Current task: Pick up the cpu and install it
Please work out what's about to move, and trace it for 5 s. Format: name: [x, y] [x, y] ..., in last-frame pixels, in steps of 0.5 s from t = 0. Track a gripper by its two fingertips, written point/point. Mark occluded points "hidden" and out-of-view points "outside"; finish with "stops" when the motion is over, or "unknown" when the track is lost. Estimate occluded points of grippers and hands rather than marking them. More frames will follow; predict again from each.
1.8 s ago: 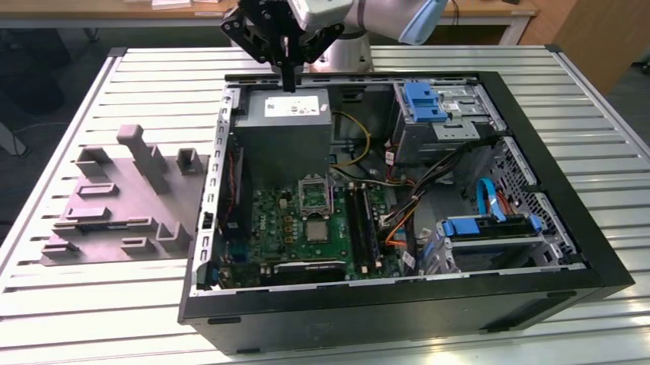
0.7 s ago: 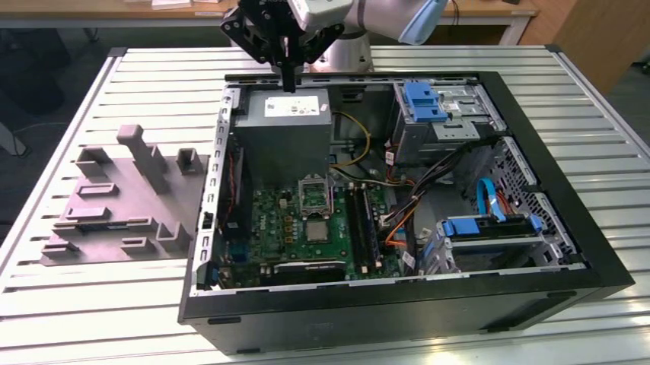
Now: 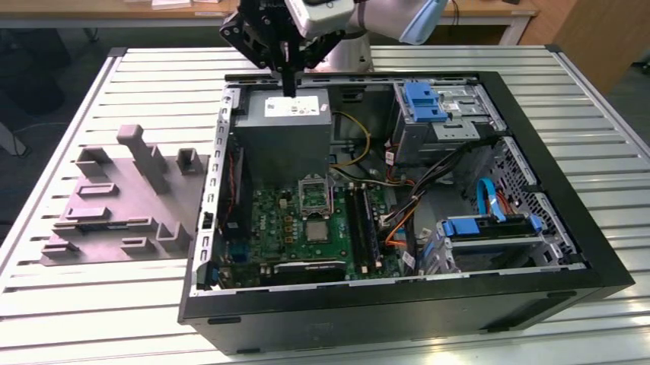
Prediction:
gripper: [292, 97]/[291, 97] [292, 102]/[291, 102] [295, 106]/[295, 106] [297, 106]/[297, 107] [297, 107]/[297, 107] [298, 111]/[298, 111] [311, 117]/[311, 117] [317, 120]/[316, 120] [316, 122]/[316, 122] [316, 125]/[315, 125] [316, 130]/[316, 130]

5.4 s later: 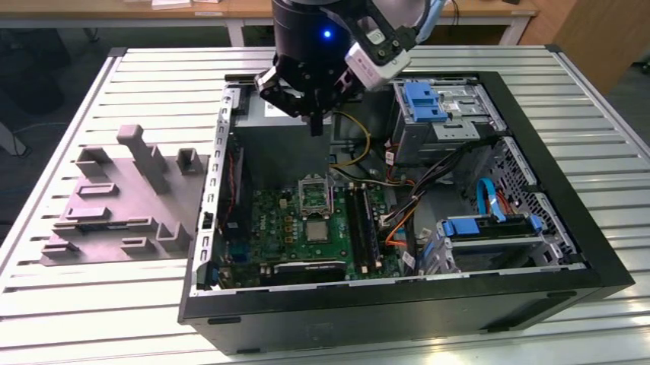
gripper: [317, 134]/[316, 134] [317, 138]/[316, 138] [316, 139]/[316, 140] [319, 145]/[318, 145] [332, 149]/[331, 150] [339, 153]/[339, 153] stops

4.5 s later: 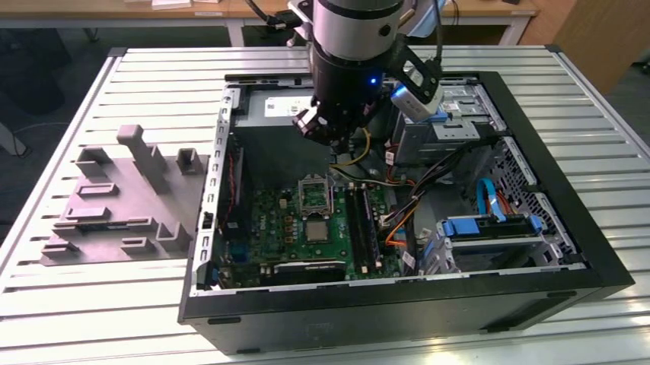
gripper: [341, 152]/[340, 152] [340, 156]/[339, 156] [344, 158]/[344, 158] [347, 162]/[346, 162] [345, 165]/[345, 165] [346, 169]/[346, 169] [345, 172]/[345, 172] stops

